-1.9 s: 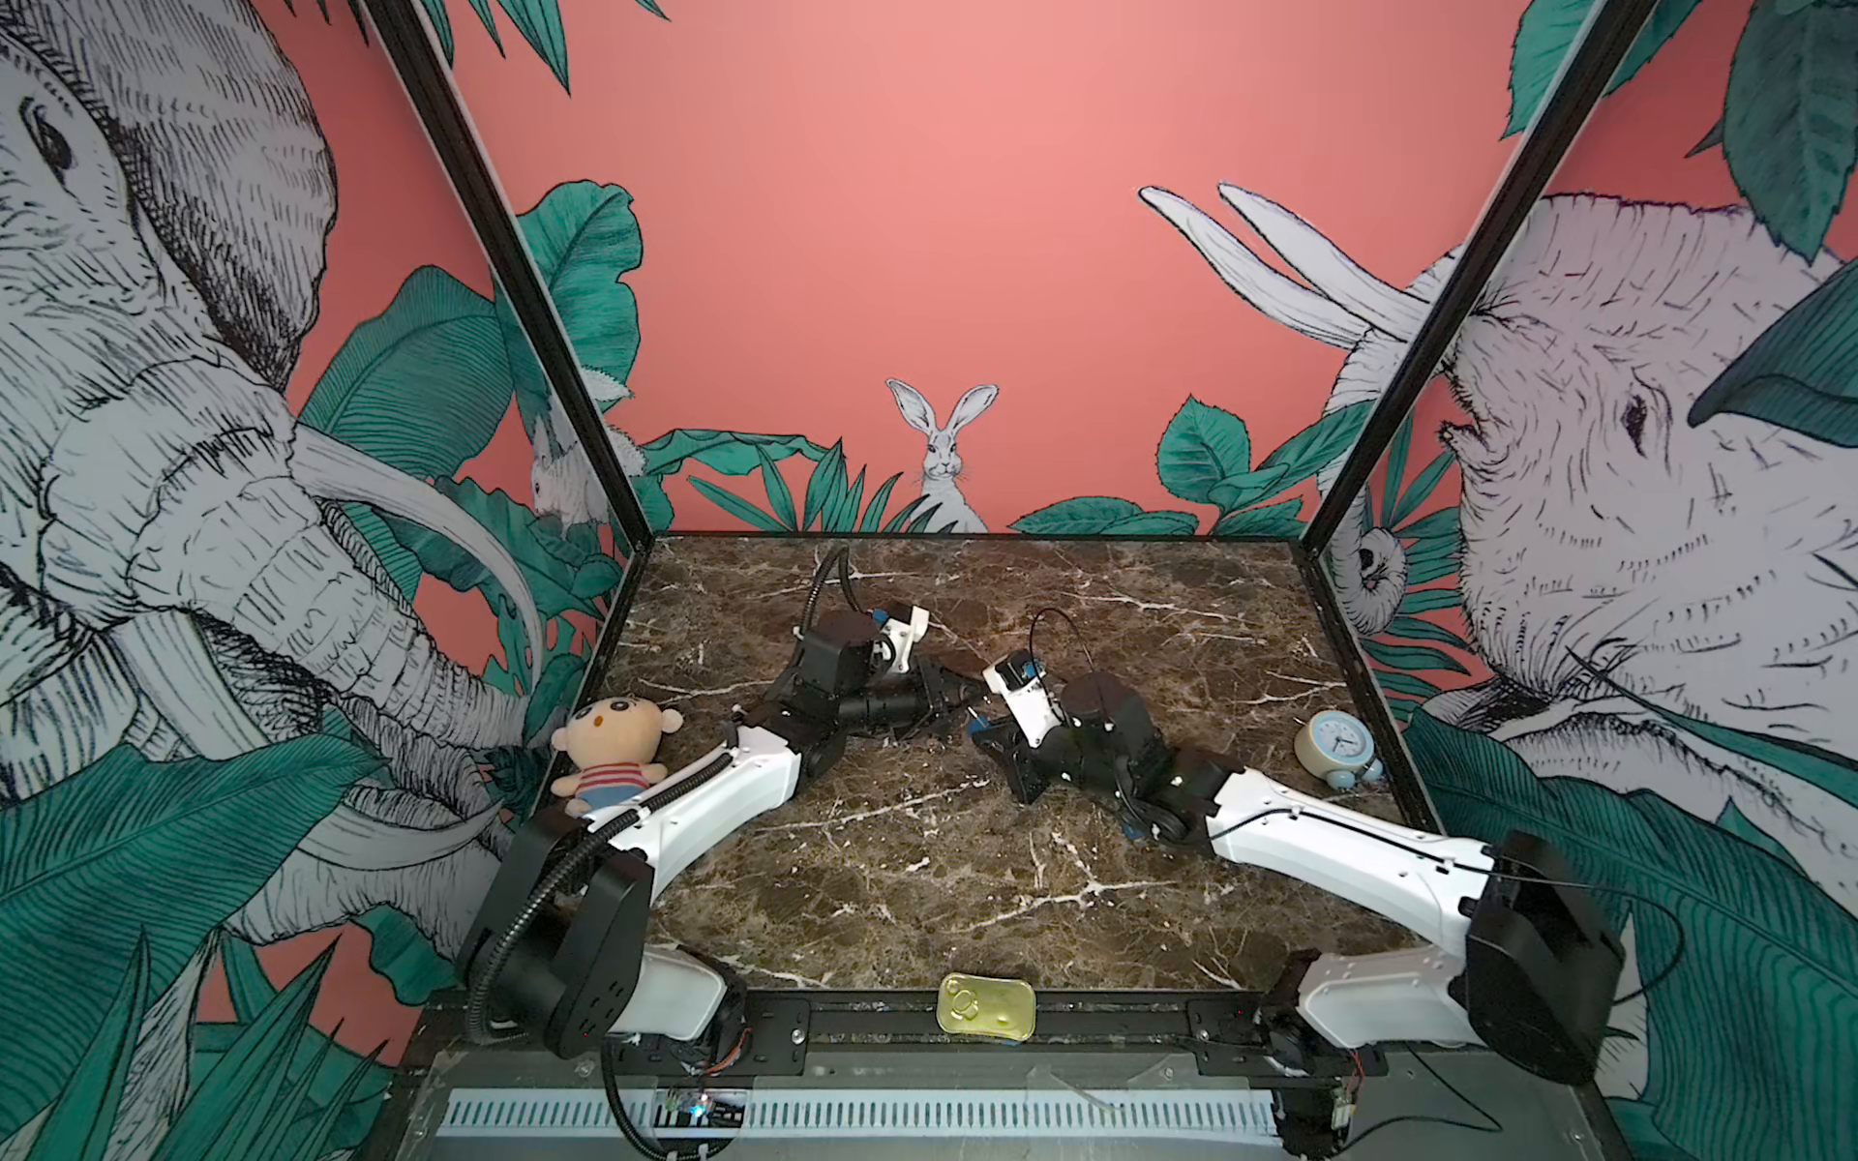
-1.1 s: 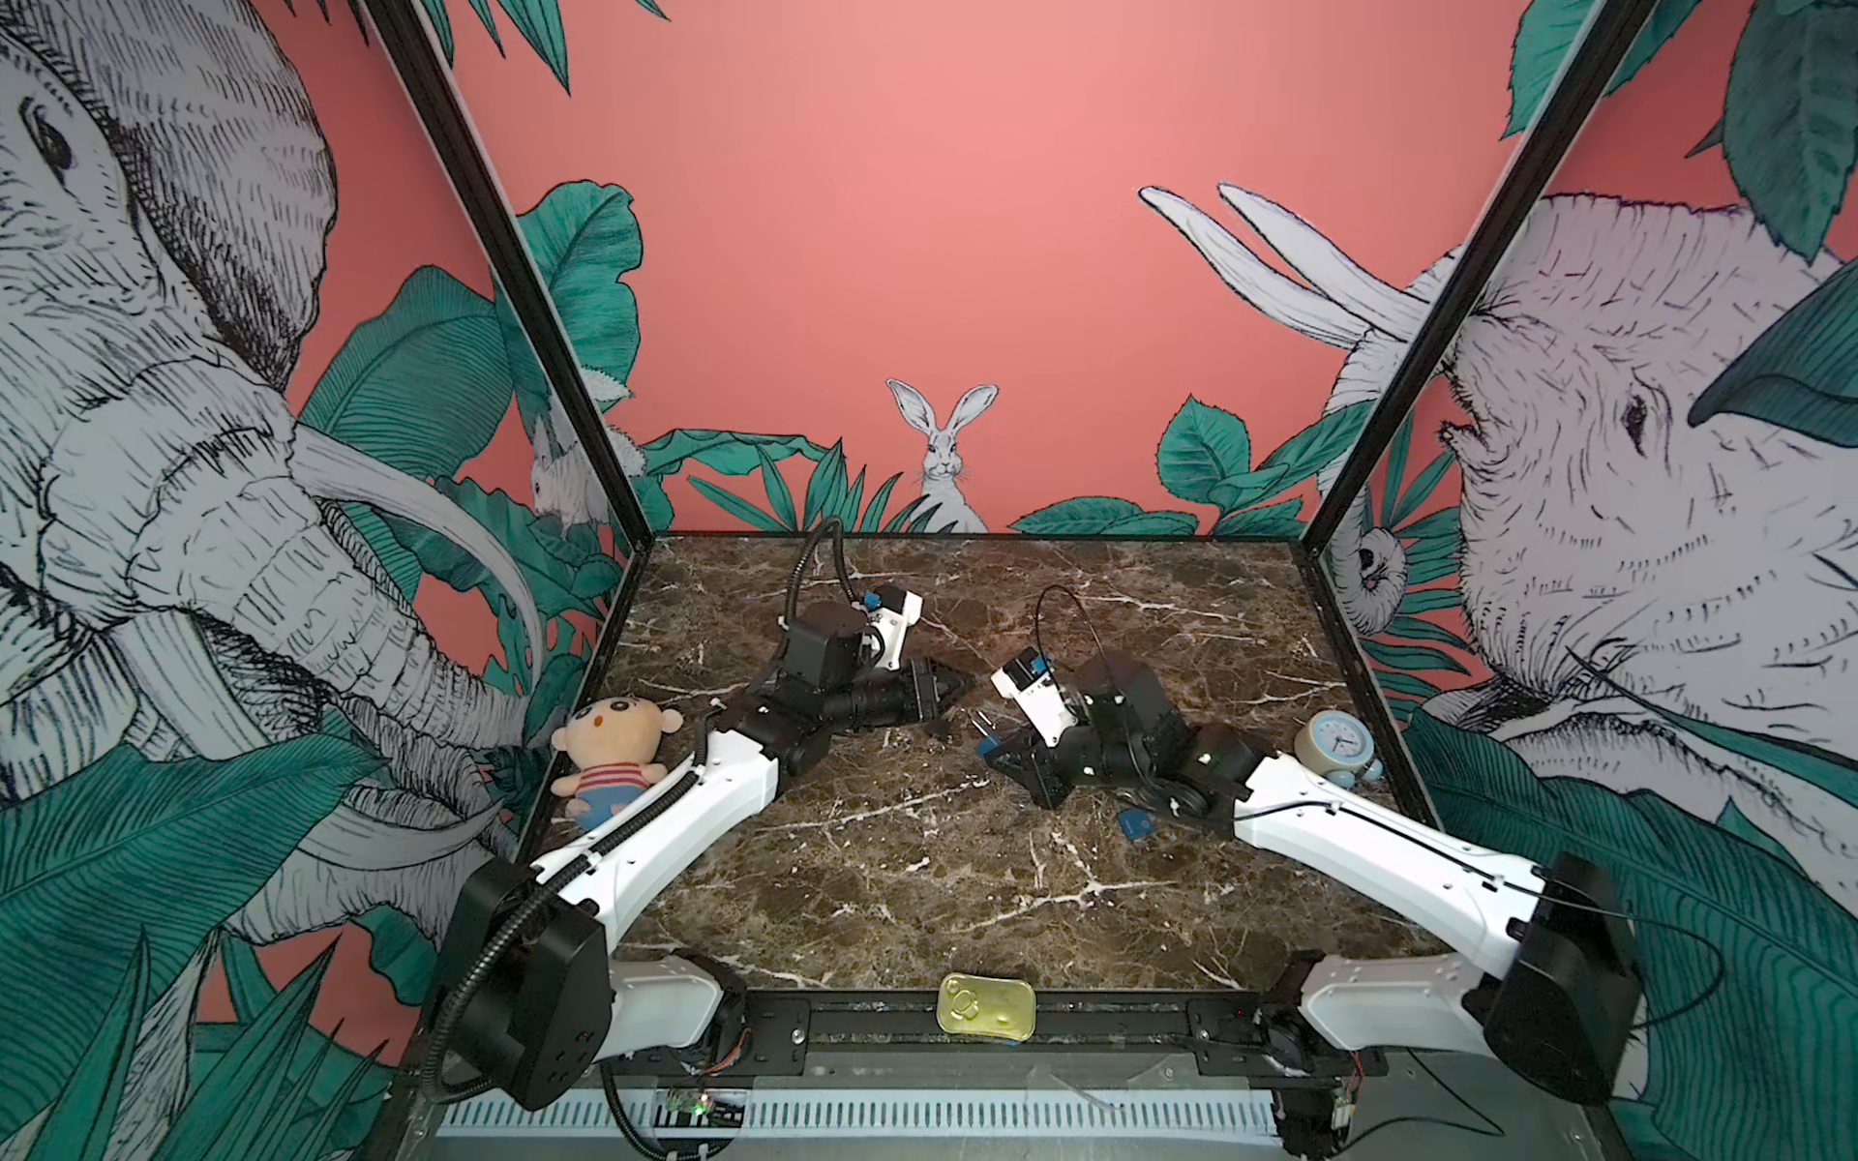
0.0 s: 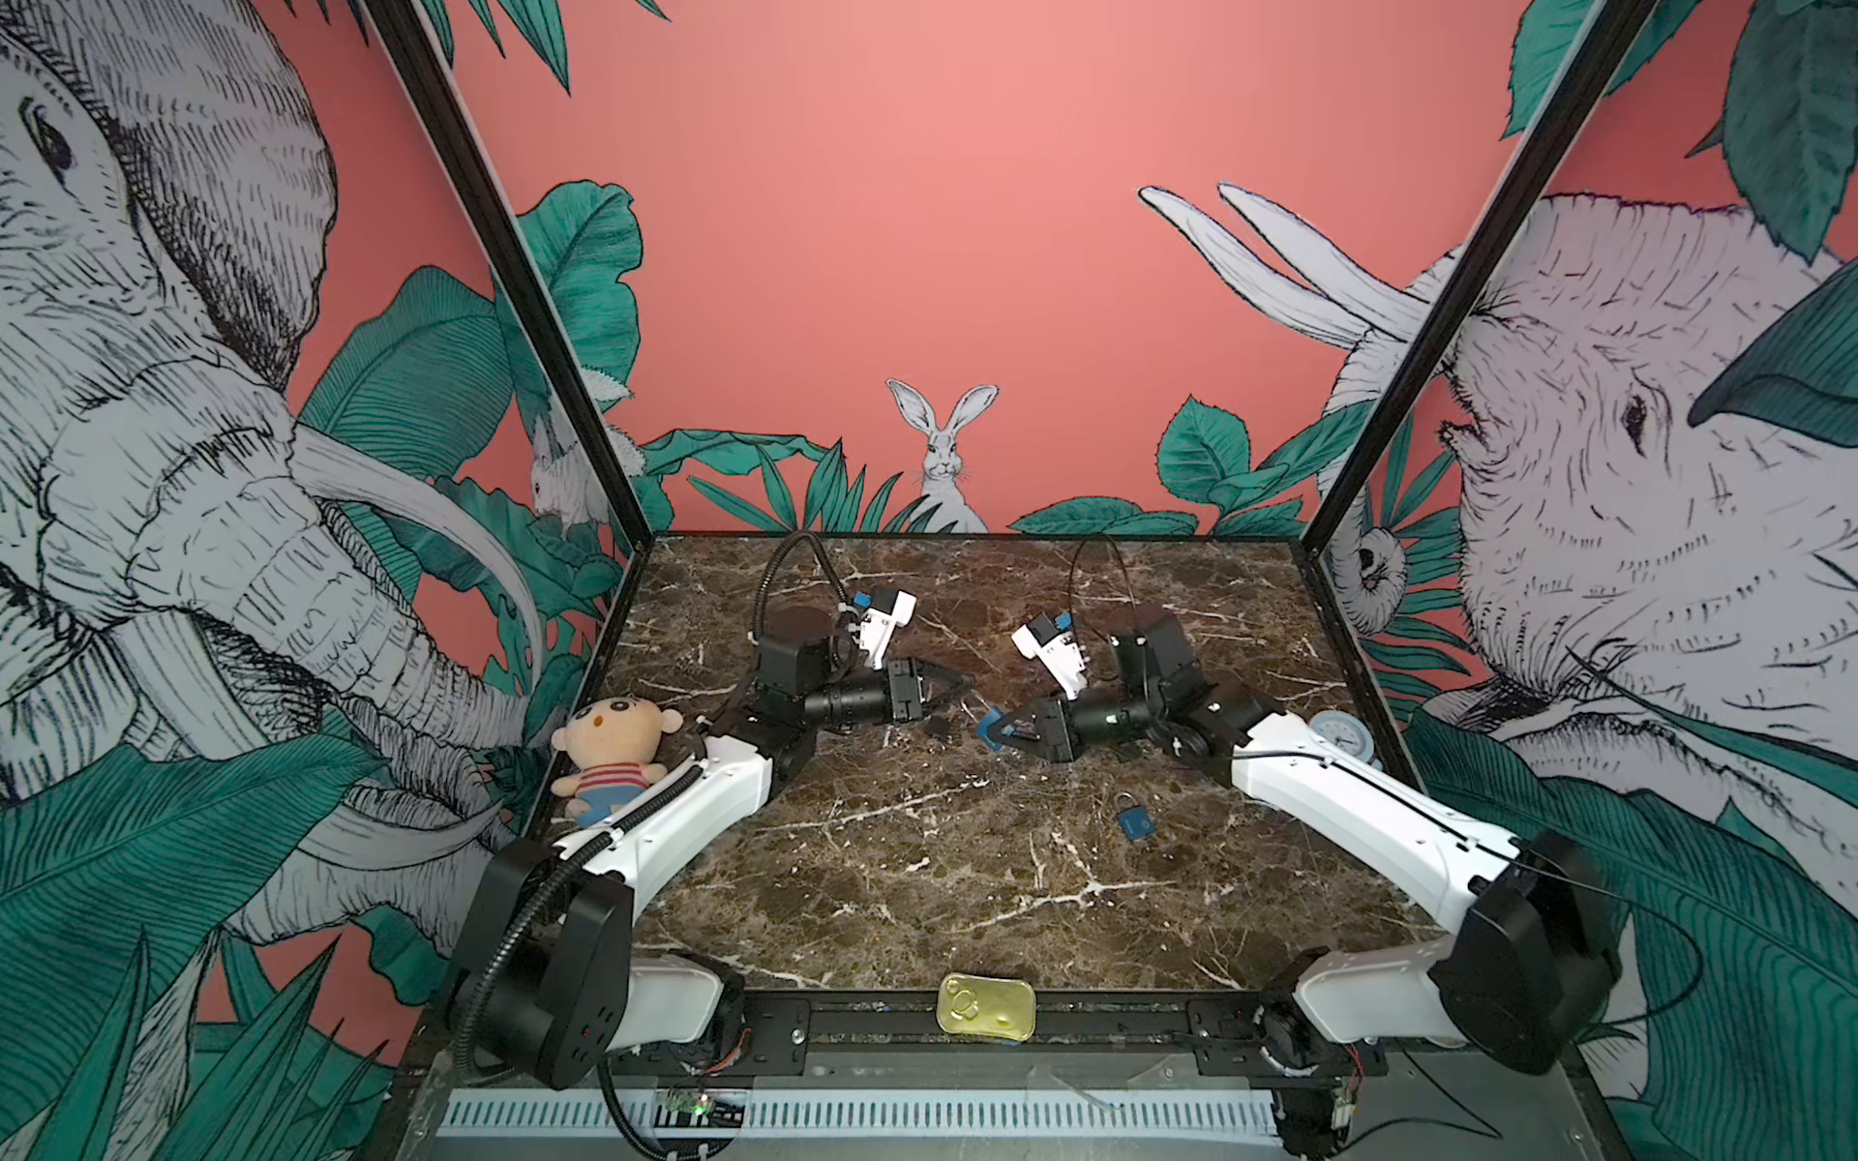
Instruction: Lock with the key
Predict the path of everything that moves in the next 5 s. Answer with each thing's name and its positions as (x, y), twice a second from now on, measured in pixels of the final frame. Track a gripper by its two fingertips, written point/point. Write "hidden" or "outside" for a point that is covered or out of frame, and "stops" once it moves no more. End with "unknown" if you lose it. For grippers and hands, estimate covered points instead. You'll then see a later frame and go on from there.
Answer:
blue padlock: (990, 723) (987, 705) (987, 705) (988, 706) (993, 710) (1002, 715) (1004, 722) (1004, 730) (1004, 737) (1002, 750) (1005, 766)
small silver key: (1007, 749) (1010, 729) (1010, 729) (1011, 731) (1017, 736) (1023, 741) (1025, 748) (1024, 756) (1022, 762) (1023, 773) (1026, 789)
robot's left gripper: (961, 685)/(971, 682) (957, 687)/(964, 684) (960, 678)/(966, 676) (964, 680)/(966, 679) (967, 681)/(968, 681) (974, 681)/(974, 681) (982, 694)/(983, 694) (980, 707)/(981, 707) (981, 717)/(981, 717) (982, 726)/(983, 726) (988, 747)/(989, 747)
robot's right gripper: (991, 733)/(994, 732) (988, 714)/(990, 713) (988, 717)/(990, 717) (989, 717)/(991, 717) (993, 721)/(995, 721) (1000, 724)/(1002, 724) (1005, 732)/(1007, 733) (1002, 740)/(1005, 741) (1002, 747)/(1004, 748) (999, 755)/(1001, 757) (1004, 773)/(1007, 775)

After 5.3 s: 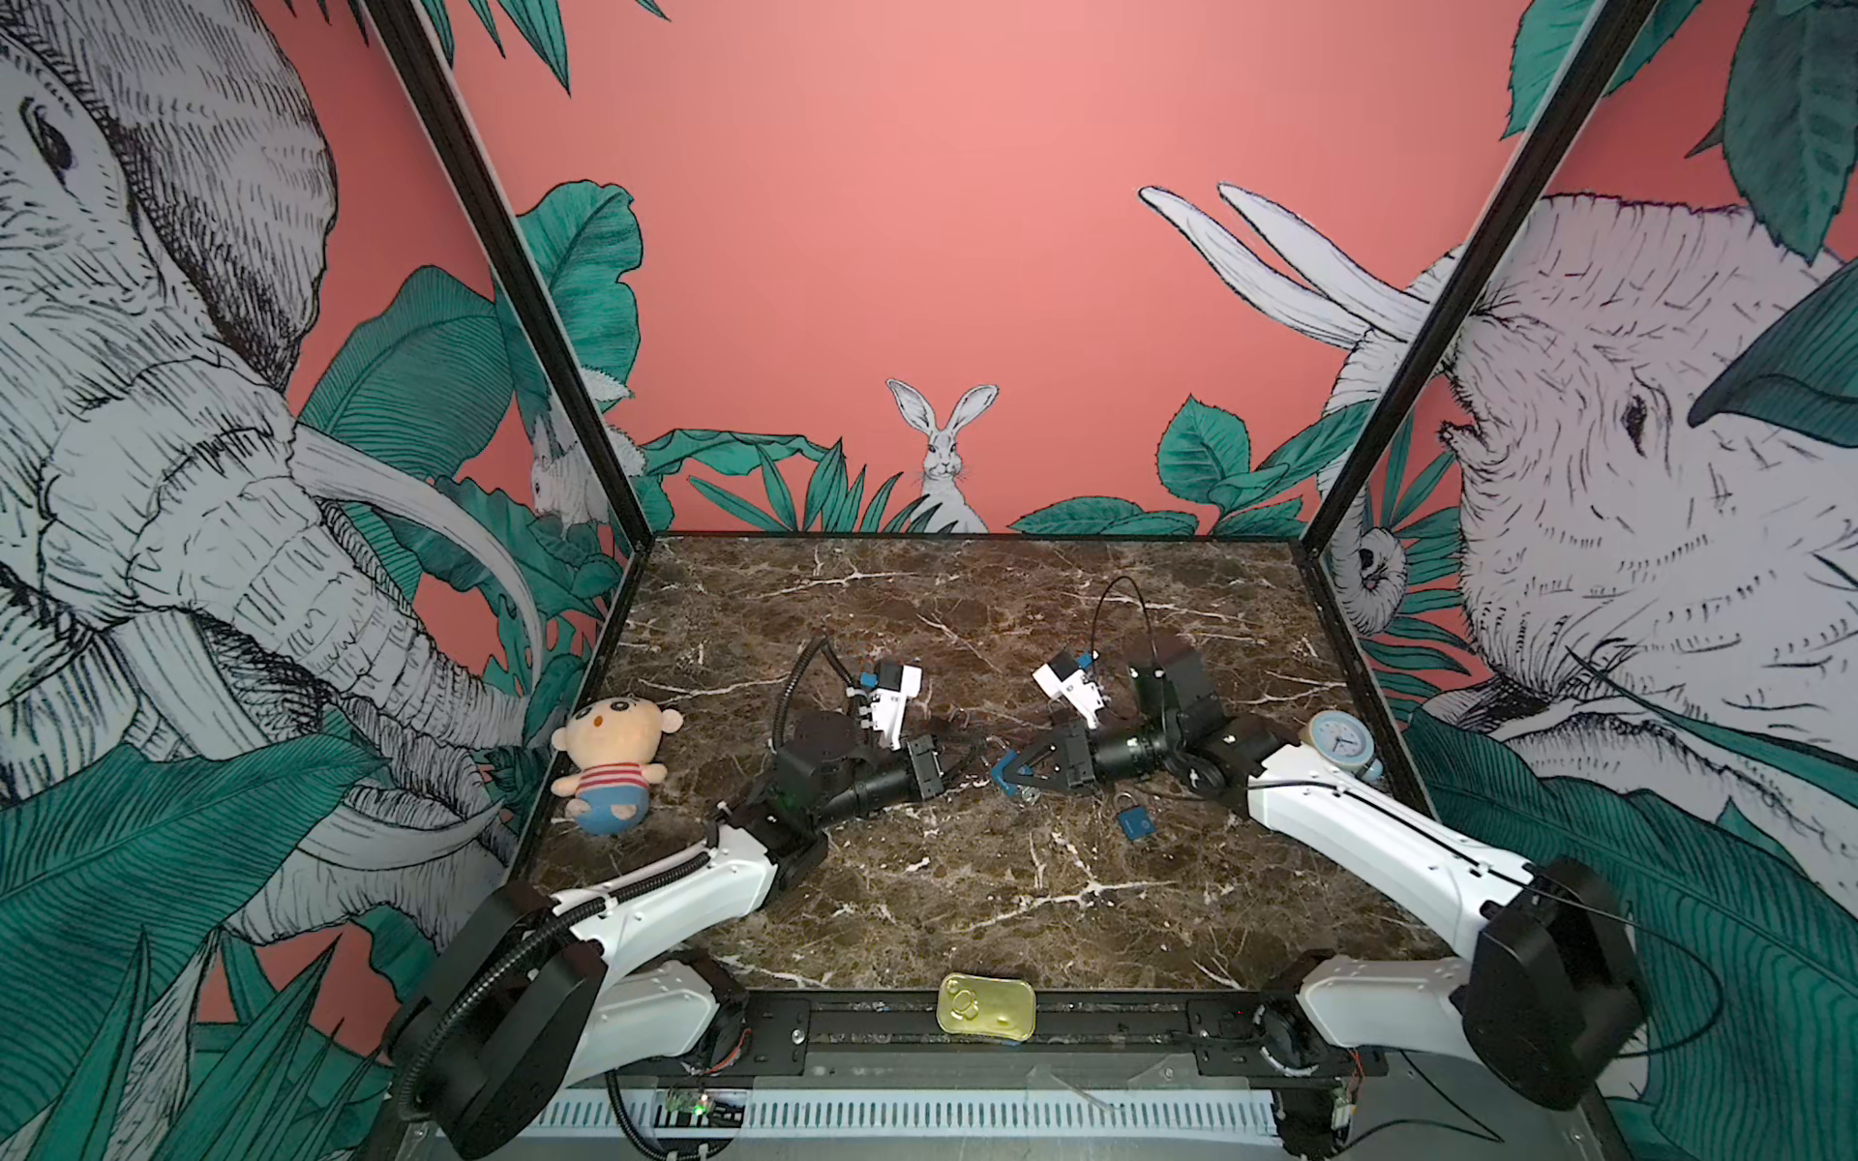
blue padlock: (1007, 772) (1010, 778) (1009, 761) (1006, 747) (999, 739) (992, 731) (986, 723) (982, 715) (979, 706) (972, 698) (960, 681)
small silver key: (1028, 792) (1031, 798) (1029, 783) (1025, 770) (1017, 763) (1008, 757) (1001, 750) (996, 741) (991, 733) (984, 725) (983, 716)
robot's left gripper: (988, 752)/(989, 752) (994, 767)/(996, 766) (993, 768)/(995, 768) (993, 724)/(994, 724) (993, 717)/(997, 716) (994, 712)/(995, 712) (973, 703)/(975, 702) (971, 696)/(973, 695) (965, 686)/(966, 685) (956, 680)/(957, 679) (936, 656)/(937, 655)
robot's right gripper: (1004, 776)/(1007, 777) (1009, 780)/(1012, 781) (1009, 780)/(1012, 781) (1007, 749)/(1009, 749) (999, 741)/(1001, 741) (997, 738)/(1000, 738) (996, 734)/(1003, 734) (991, 735)/(997, 736) stops

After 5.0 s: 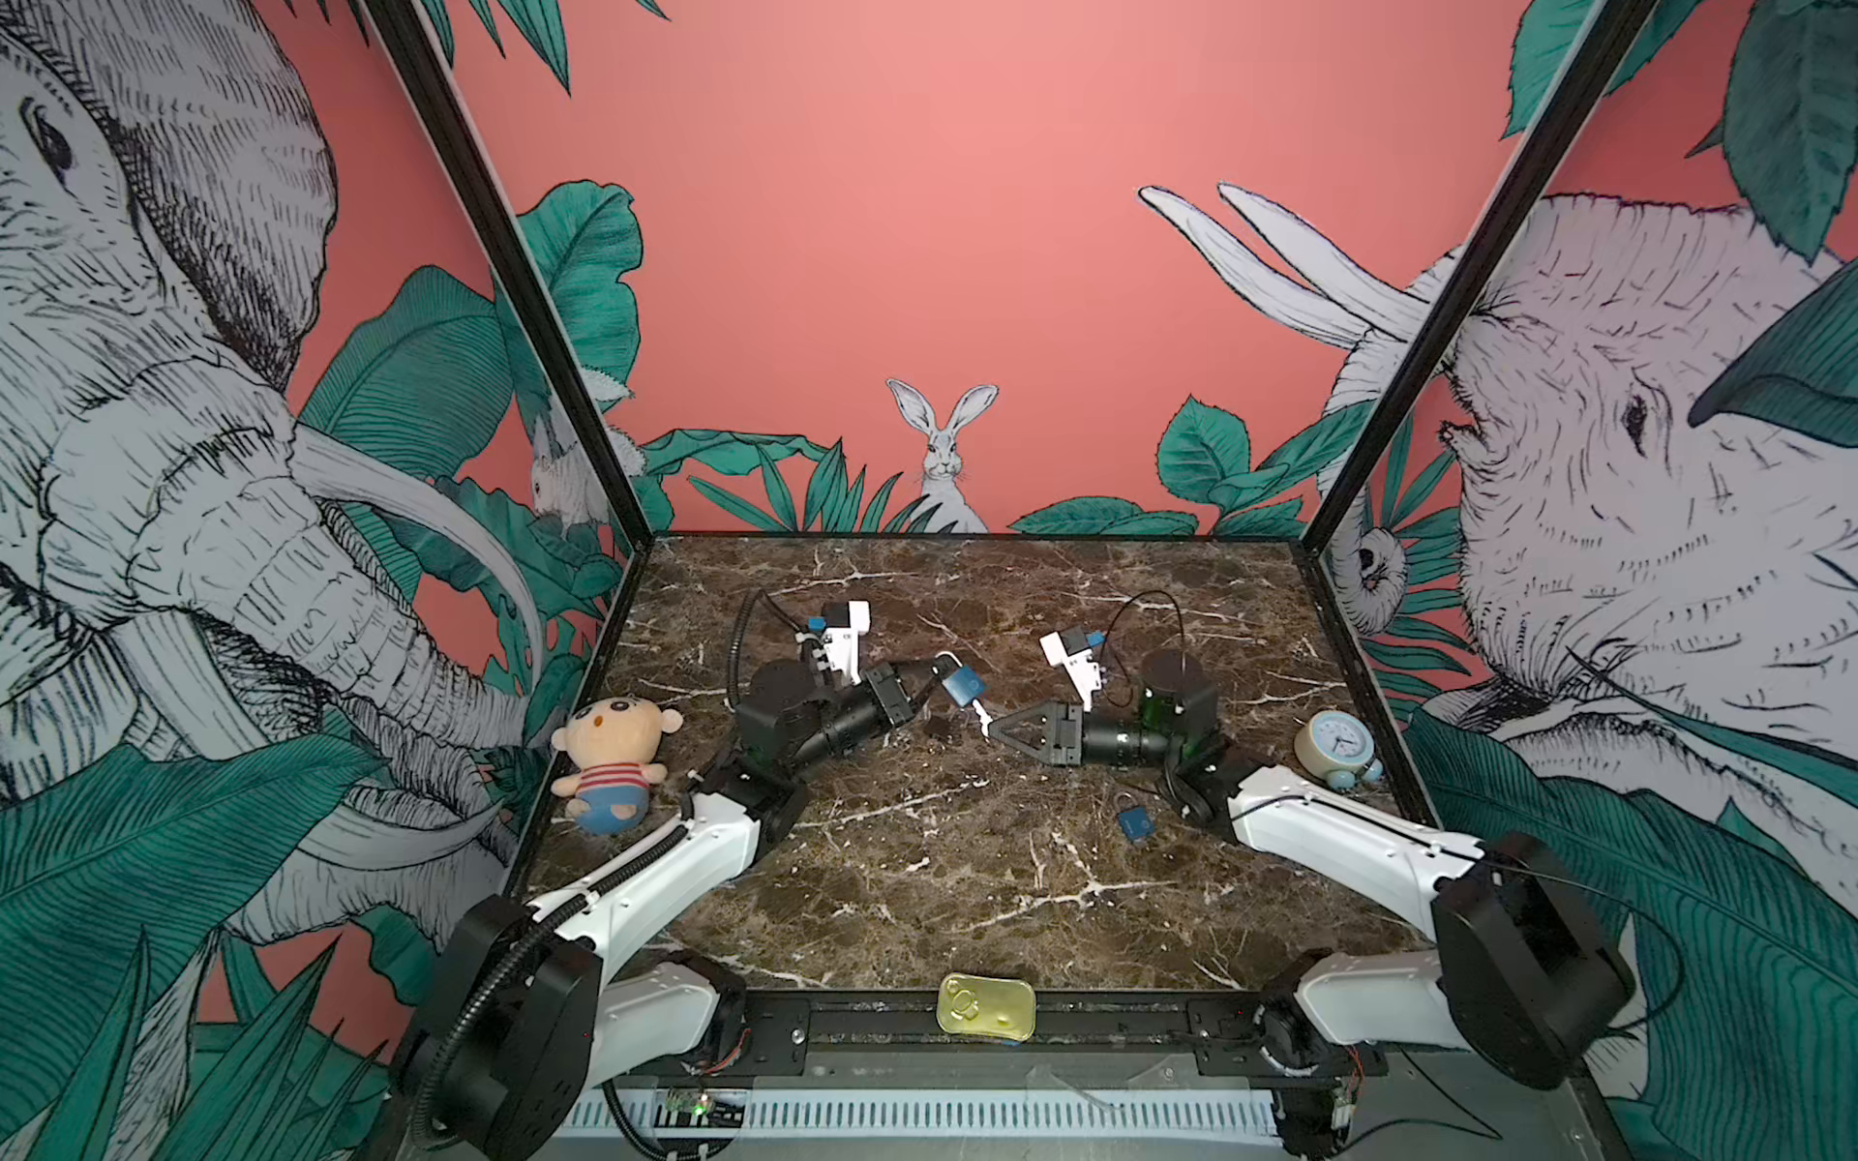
blue padlock: (961, 682) (946, 670) (1013, 772) (1036, 810) stops
small silver key: (981, 714) (1010, 743) hidden hidden hidden hidden hidden hidden hidden hidden hidden
robot's left gripper: (941, 661)/(942, 660) (932, 655)/(933, 654) (1004, 751)/(1006, 750) (1030, 788)/(1032, 787) (1038, 788)/(1041, 787) (1029, 795)/(1041, 790) (1002, 774)/(1016, 771) (958, 747)/(971, 744) (950, 742)/(963, 738) (919, 737)/(933, 733) (856, 726)/(870, 720)
robot's right gripper: (989, 737)/(989, 737) (1018, 759)/(1018, 759) (1087, 789)/(1088, 789) (1108, 804)/(1108, 804) (1112, 800)/(1112, 800) (1104, 813)/(1104, 813) (1076, 816)/(1076, 816) (1066, 812)/(1067, 812) (1059, 806)/(1066, 808) (1047, 778)/(1058, 778) (963, 745)/(981, 742)

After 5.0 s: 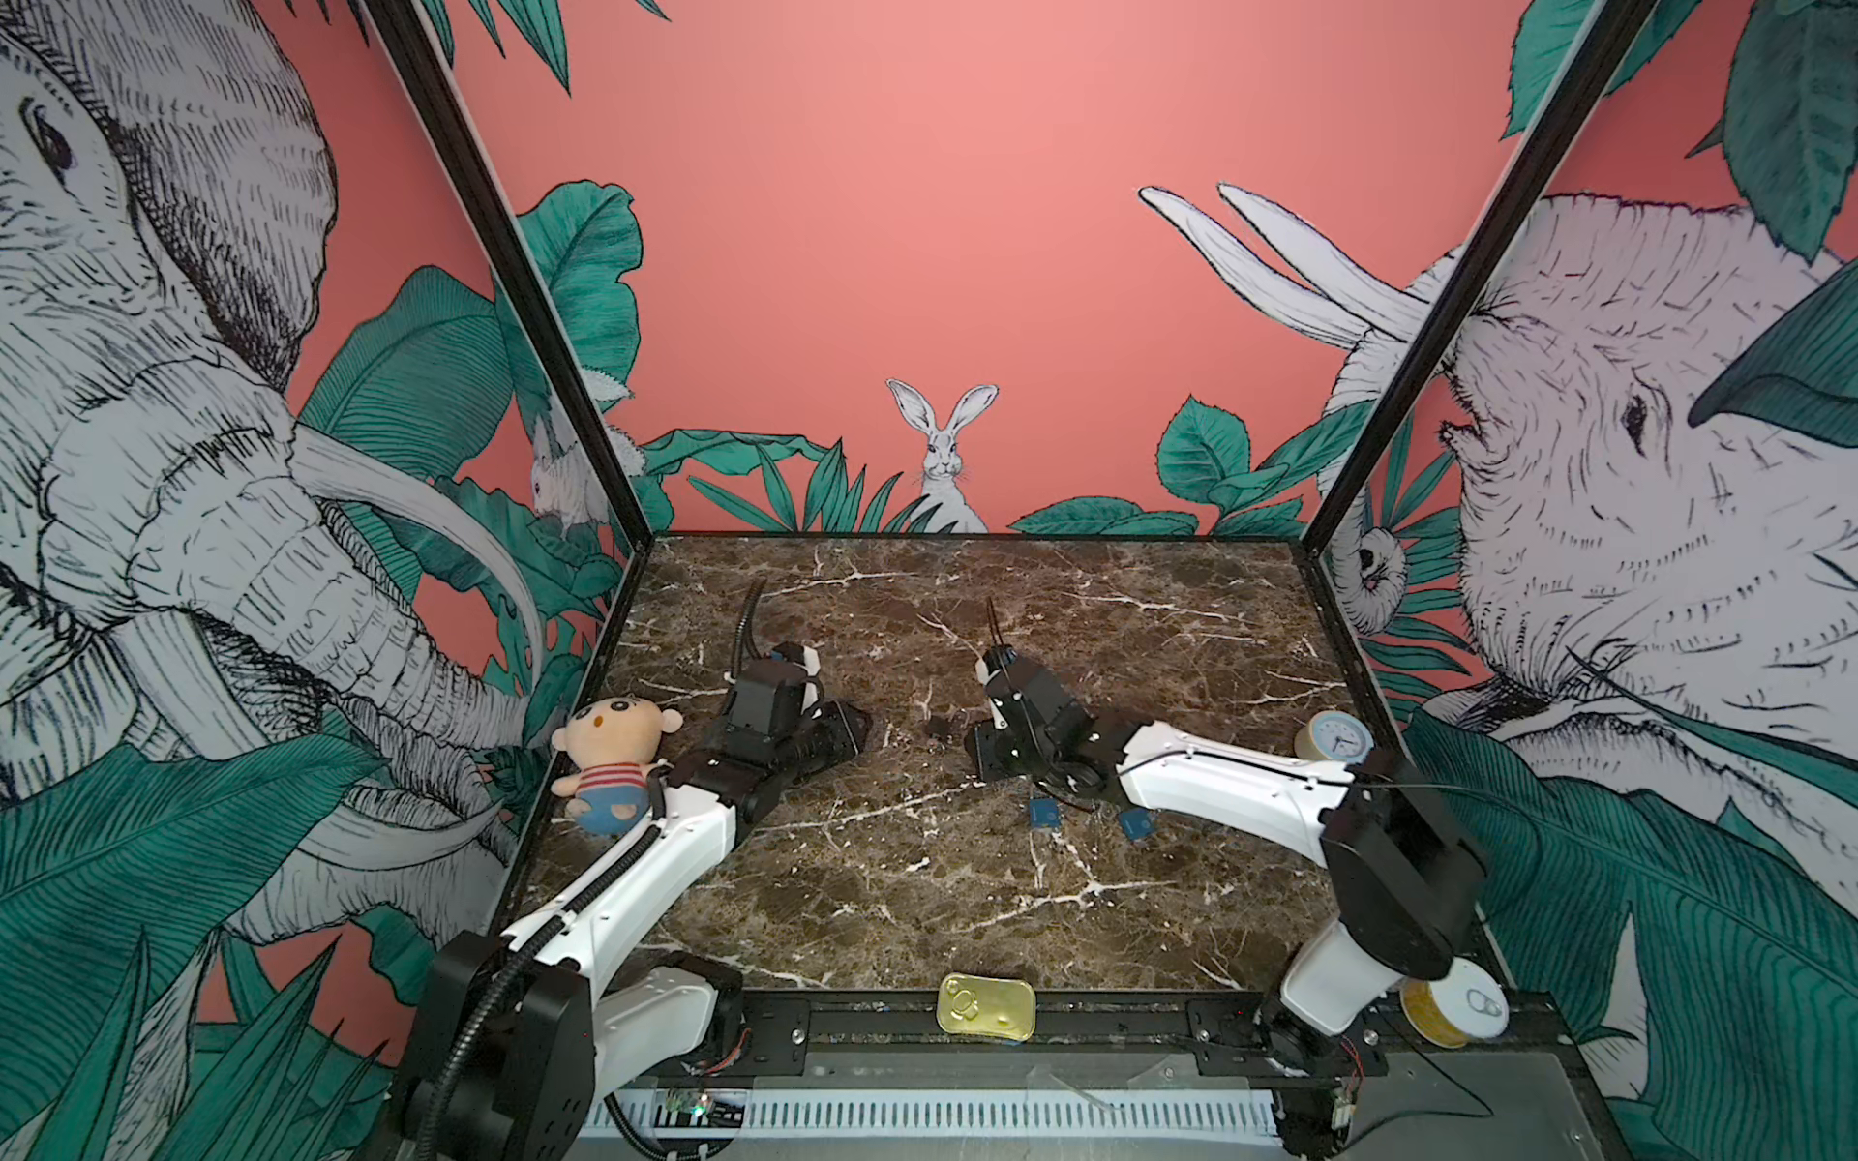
robot's right gripper: (963, 745)/(981, 742) (936, 738)/(958, 736) (919, 724)/(951, 723) (921, 732)/(949, 731) (924, 732)/(951, 732) (953, 745)/(981, 743) (951, 732)/(980, 728) (935, 729)/(962, 722) (938, 728)/(960, 721) (942, 726)/(957, 721) (958, 735)/(973, 728)

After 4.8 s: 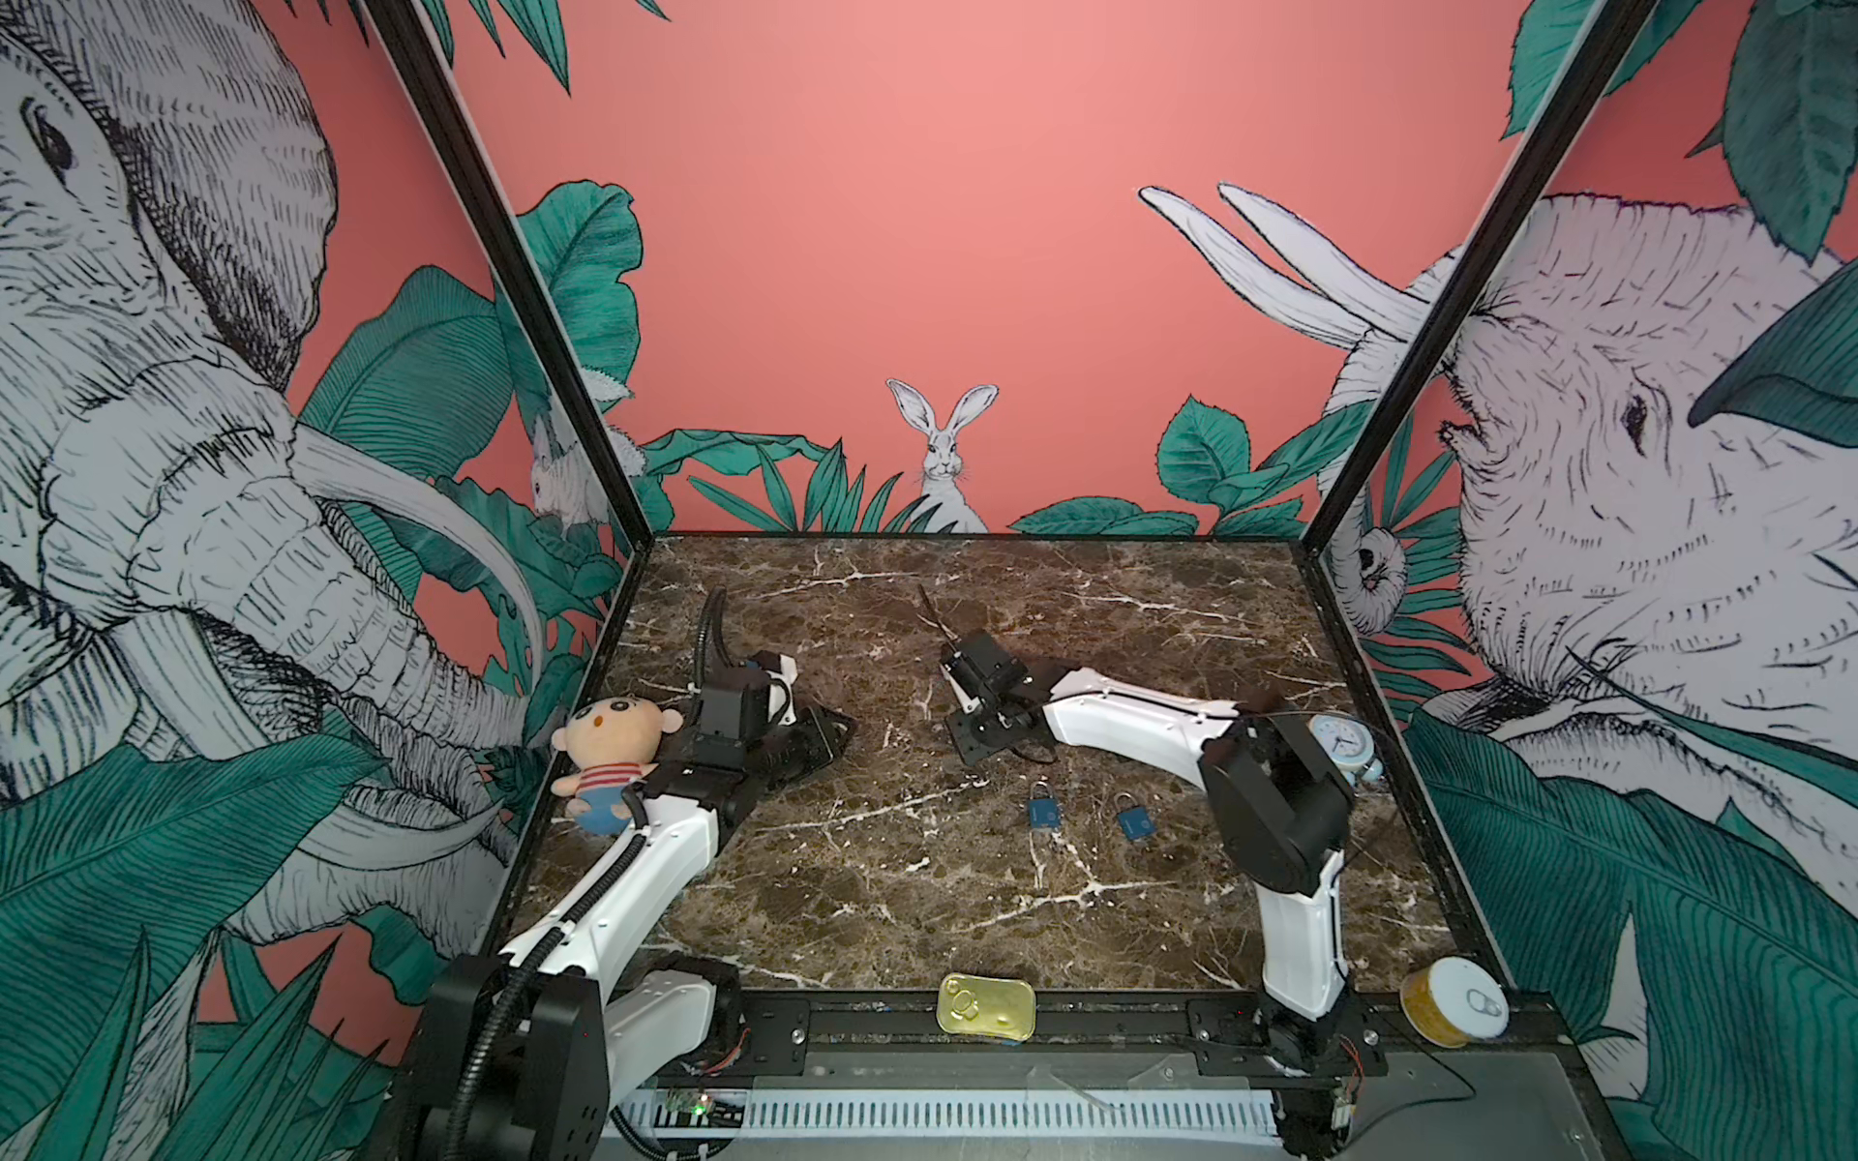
robot's left gripper: (839, 734)/(853, 725) (889, 735)/(903, 729) (925, 730)/(937, 724) (945, 731)/(954, 727) (951, 734)/(958, 732) (962, 731)/(963, 730) (964, 728)/(965, 727) (961, 718)/(962, 717) (956, 703)/(957, 702) stops
robot's right gripper: (959, 740)/(974, 733) (946, 761)/(961, 752) (941, 776)/(956, 766) (941, 776)/(955, 765) (942, 774)/(957, 763) (942, 773)/(957, 762) (943, 771)/(958, 761) (955, 768)/(985, 752) (983, 766)/(1006, 754) (954, 751)/(971, 739) (948, 744)/(958, 737)

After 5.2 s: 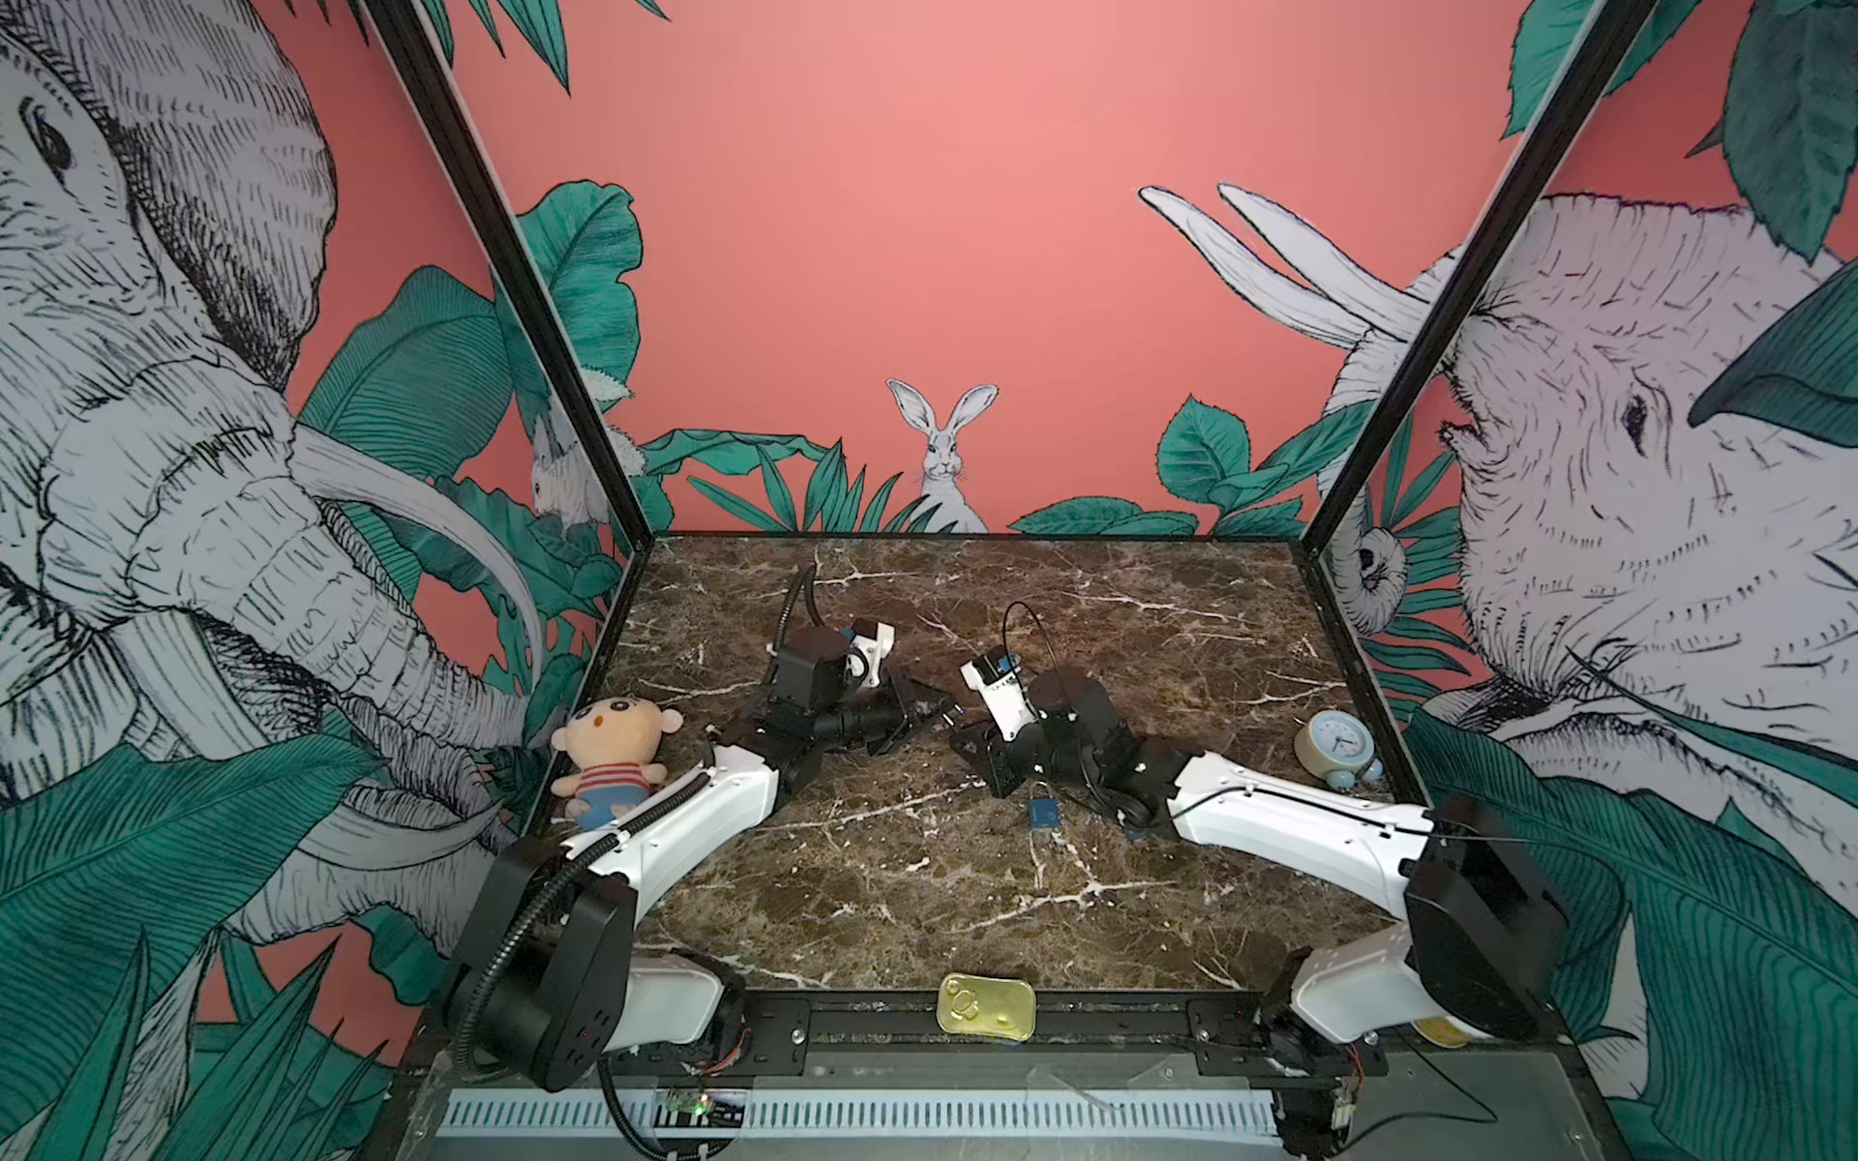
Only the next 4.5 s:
black padlock: (941, 711) (941, 711) (967, 741) (973, 754) (979, 746) stops
robot's right gripper: (949, 743)/(960, 736) (947, 741)/(951, 738) (967, 756)/(970, 753) (968, 772)/(972, 768) (979, 759)/(982, 756) stops

